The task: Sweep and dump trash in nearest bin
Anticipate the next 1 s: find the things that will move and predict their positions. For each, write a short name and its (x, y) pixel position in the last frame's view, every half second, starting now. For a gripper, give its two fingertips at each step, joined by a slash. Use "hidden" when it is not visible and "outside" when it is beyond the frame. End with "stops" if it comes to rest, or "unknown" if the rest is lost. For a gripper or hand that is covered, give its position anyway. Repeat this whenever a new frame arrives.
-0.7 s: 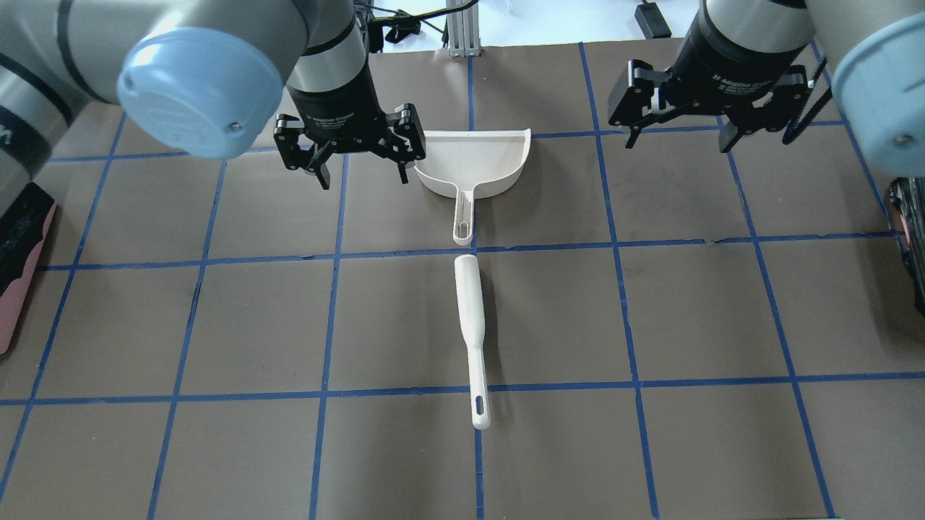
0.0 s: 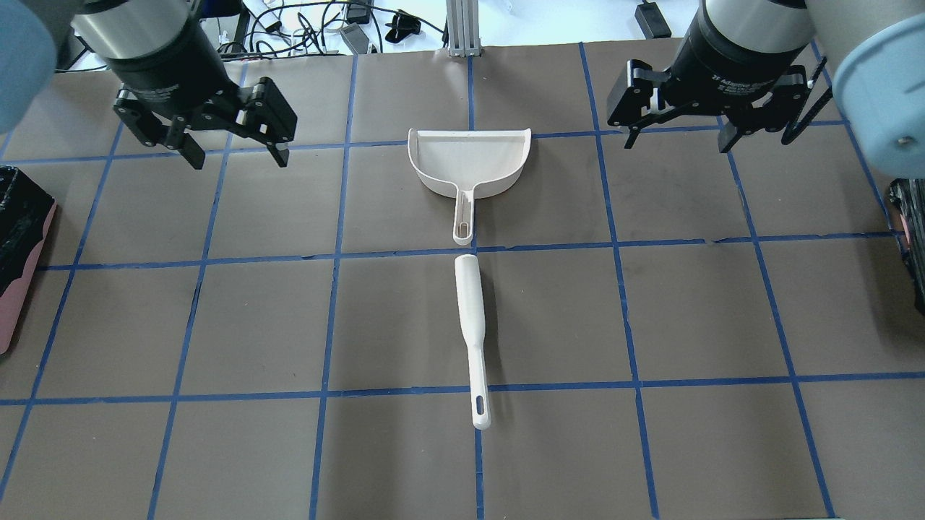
robot's left gripper: (209, 164)/(286, 162) (175, 167)/(250, 166) (173, 173)/(249, 174)

